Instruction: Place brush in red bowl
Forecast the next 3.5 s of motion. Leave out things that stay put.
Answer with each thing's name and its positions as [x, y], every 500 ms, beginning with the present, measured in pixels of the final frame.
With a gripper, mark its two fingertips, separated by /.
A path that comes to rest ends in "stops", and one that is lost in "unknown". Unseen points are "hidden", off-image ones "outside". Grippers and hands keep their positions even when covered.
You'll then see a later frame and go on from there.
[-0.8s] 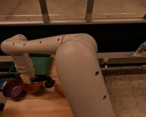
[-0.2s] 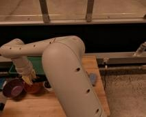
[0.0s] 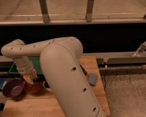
black brush: [42, 79] [45, 81] [45, 84] [42, 83] [41, 83] [42, 84] stops
red bowl: [33, 86] [33, 86] [33, 86] [31, 86] [30, 86] stops
purple bowl: [13, 88] [13, 88] [13, 88] [12, 89] [10, 89] stops
robot's right gripper: [34, 83]/[34, 82] [40, 84]/[41, 83] [40, 88]/[40, 87] [33, 92]/[38, 85] [31, 92]/[37, 81] [32, 89]/[38, 78] [36, 81]/[44, 69] [39, 78]/[49, 67]

